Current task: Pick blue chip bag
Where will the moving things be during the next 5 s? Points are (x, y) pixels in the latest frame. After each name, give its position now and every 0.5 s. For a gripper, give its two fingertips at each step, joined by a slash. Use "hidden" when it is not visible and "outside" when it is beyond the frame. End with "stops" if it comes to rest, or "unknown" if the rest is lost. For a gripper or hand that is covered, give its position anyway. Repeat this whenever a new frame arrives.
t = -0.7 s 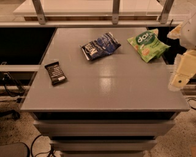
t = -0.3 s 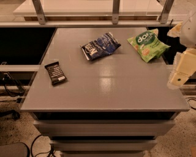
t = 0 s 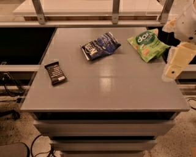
robot gripper: (167, 80)/(163, 30) (154, 67)/(146, 21) (140, 55)/(129, 14) (128, 47)/(114, 9) (121, 44)/(107, 10) (115, 43)/(103, 12) (113, 46)/(101, 16) (111, 49)/(99, 21) (110, 52)/(98, 26) (109, 55)/(99, 32) (107, 57)/(101, 42)

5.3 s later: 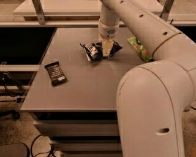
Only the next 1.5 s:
blue chip bag: (101, 50) (101, 47) (102, 43) (102, 41)
robot gripper: (106, 57)/(103, 48) (105, 52)/(102, 44) (105, 47)/(102, 40) (104, 44)/(102, 37)

